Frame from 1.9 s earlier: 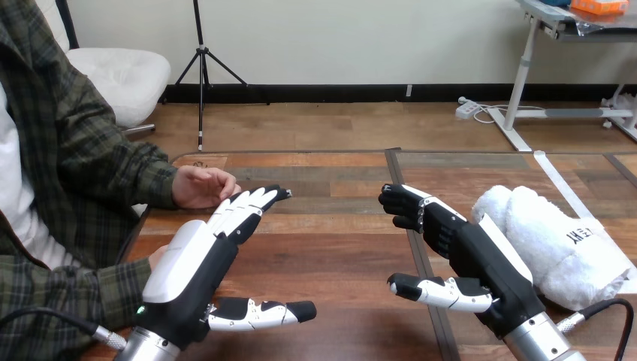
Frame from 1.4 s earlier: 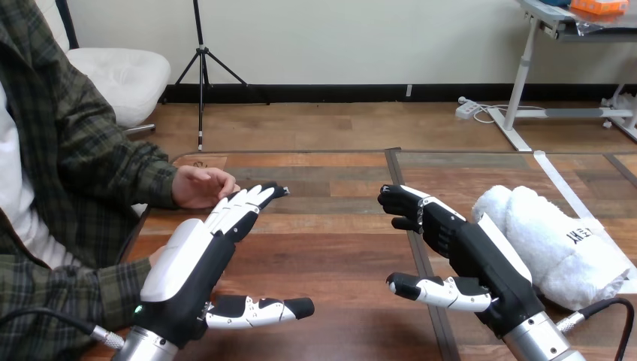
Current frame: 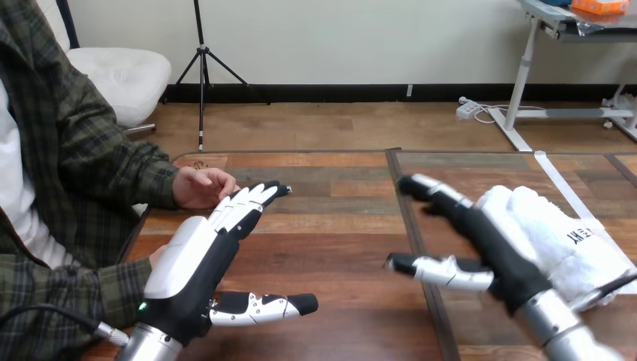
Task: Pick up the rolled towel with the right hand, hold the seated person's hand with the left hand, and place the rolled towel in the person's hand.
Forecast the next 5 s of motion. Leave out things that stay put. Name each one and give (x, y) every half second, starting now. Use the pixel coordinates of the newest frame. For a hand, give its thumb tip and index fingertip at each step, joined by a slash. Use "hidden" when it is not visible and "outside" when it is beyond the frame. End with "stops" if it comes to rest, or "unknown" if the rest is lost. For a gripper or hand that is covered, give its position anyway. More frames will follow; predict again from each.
rolled white towel: (548, 246) (548, 246) (548, 246) (548, 246) (548, 246) (548, 246) (548, 246) (548, 246) (541, 246) (531, 243) (523, 239)
left robot hand: (316, 302)/(290, 189) (319, 306)/(294, 194) (323, 308)/(298, 197) (327, 309)/(302, 199) (332, 310)/(307, 201) (336, 312)/(311, 203) (339, 316)/(315, 205) (337, 322)/(313, 210) (340, 316)/(314, 201) (341, 313)/(316, 193) (341, 315)/(317, 190)
right robot hand: (388, 261)/(400, 182) (414, 234)/(442, 160) (438, 212)/(477, 141) (457, 198)/(501, 127) (477, 184)/(525, 113) (489, 185)/(538, 119) (499, 192)/(550, 133) (519, 229)/(569, 178) (512, 249)/(563, 209) (499, 254)/(550, 218) (487, 250)/(538, 212)

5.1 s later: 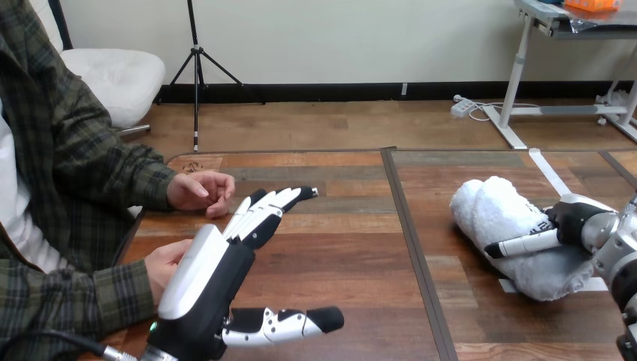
rolled white towel: (522, 238) (518, 235) (512, 231) (506, 232) (499, 233) (493, 234) (483, 233) (466, 222) (454, 205) (445, 196) (435, 209)
left robot hand: (341, 317)/(317, 190) (342, 324)/(318, 197) (342, 329)/(319, 202) (340, 331)/(316, 206) (337, 329)/(313, 206) (333, 326)/(309, 206) (328, 323)/(305, 204) (327, 326)/(301, 206) (317, 331)/(290, 207) (293, 330)/(267, 203) (255, 324)/(229, 204)
right robot hand: (486, 249)/(538, 211) (482, 246)/(533, 206) (474, 245)/(526, 202) (477, 255)/(523, 204) (474, 257)/(518, 204) (469, 257)/(513, 204) (456, 252)/(503, 203) (441, 238)/(489, 199) (432, 224)/(477, 186) (426, 219)/(469, 177) (419, 233)/(461, 187)

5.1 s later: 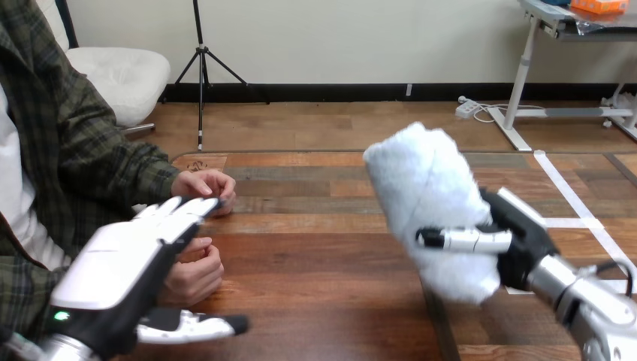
rolled white towel: (433, 212) (434, 238) (438, 259) (440, 273) (448, 279) (466, 269) (495, 247) (522, 223) (544, 191) (556, 169) (548, 160)
left robot hand: (247, 323)/(221, 204) (215, 327)/(200, 211) (190, 327)/(181, 217) (169, 325)/(158, 223) (154, 331)/(141, 237) (150, 332)/(133, 242) (149, 324)/(133, 235) (147, 317)/(133, 230) (143, 310)/(132, 231) (141, 306)/(131, 231) (142, 305)/(130, 228)
right robot hand: (417, 236)/(460, 189) (420, 262)/(460, 214) (423, 283)/(465, 235) (427, 299)/(469, 248) (435, 307)/(478, 253) (452, 301)/(496, 244) (480, 287)/(525, 226) (507, 276)/(553, 210) (537, 277)/(582, 197) (551, 275)/(597, 187) (538, 262)/(586, 177)
human hand on the left: (211, 241)/(213, 247) (211, 240)/(212, 246) (210, 240)/(212, 246) (211, 240)/(212, 246) (212, 240)/(213, 246) (212, 239)/(213, 245) (212, 235)/(214, 241) (212, 229)/(214, 235) (213, 215)/(216, 221) (214, 202)/(217, 208) (212, 194)/(215, 200)

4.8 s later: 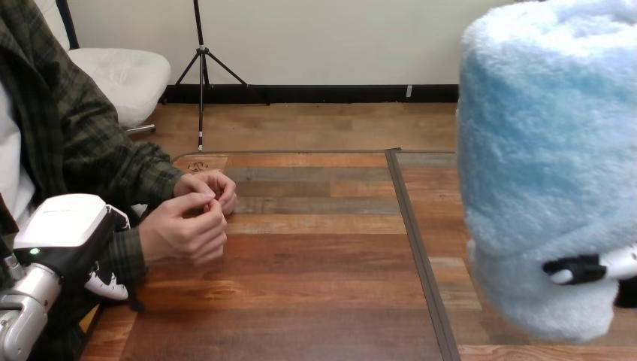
rolled white towel: (552, 166) (542, 153) (523, 140) (463, 146) (424, 169) (384, 191) (378, 193) (372, 195) (368, 203) (376, 196) (367, 197)
left robot hand: (142, 306)/(130, 229) (142, 302)/(129, 225) (148, 301)/(133, 221) (154, 283)/(139, 211) (172, 277)/(156, 204) (189, 270)/(172, 196) (216, 263)/(196, 185) (243, 255)/(220, 174) (268, 250)/(245, 167) (280, 250)/(256, 165) (284, 251)/(259, 165)
right robot hand: (544, 270)/(591, 183) (530, 250)/(577, 168) (500, 231)/(552, 150) (440, 220)/(493, 143) (409, 234)/(454, 154) (377, 247)/(415, 165) (370, 245)/(406, 165) (363, 244)/(398, 166) (358, 246)/(392, 175) (362, 236)/(398, 170) (352, 237)/(389, 170)
human hand on the left: (213, 196)/(216, 202) (210, 189)/(213, 196) (212, 188)/(215, 195) (210, 176)/(221, 187) (226, 165)/(253, 193) (242, 154)/(285, 198) (262, 139)/(306, 194) (282, 124)/(328, 189) (317, 114)/(373, 156) (323, 117)/(398, 125) (318, 114)/(379, 126)

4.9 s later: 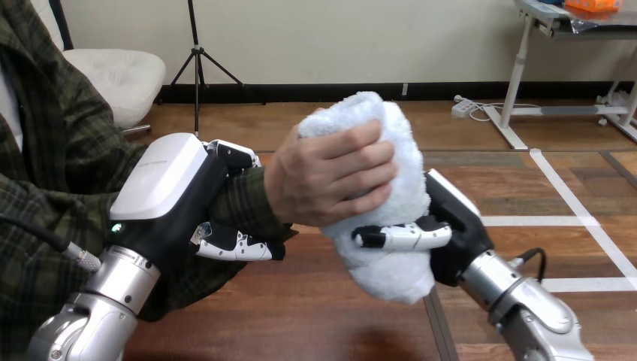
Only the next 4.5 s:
rolled white towel: (368, 196) (363, 197) (360, 199) (358, 199) (350, 194) (330, 186) (309, 188) (291, 191) (269, 182) (254, 174)
left robot hand: (284, 250)/(259, 165) (284, 252)/(259, 166) (284, 253)/(258, 168) (281, 255)/(257, 169) (280, 255)/(254, 163) (271, 238)/(243, 139) (252, 219)/(216, 115) (237, 212)/(195, 105) (228, 208)/(184, 87) (223, 205)/(177, 72)
right robot hand: (353, 236)/(390, 170) (348, 238)/(384, 172) (345, 239)/(381, 173) (344, 238)/(379, 173) (346, 223)/(372, 165) (364, 187)/(357, 137) (386, 164)/(361, 111) (403, 168)/(378, 110) (416, 189)/(386, 124) (424, 205)/(388, 133)
human hand on the left: (318, 115)/(380, 126) (316, 110)/(375, 126) (314, 110)/(370, 128) (310, 110)/(365, 127) (295, 110)/(349, 120) (268, 110)/(323, 114) (248, 117)/(308, 123) (238, 127)/(304, 139) (235, 134)/(297, 156) (236, 139)/(292, 168)

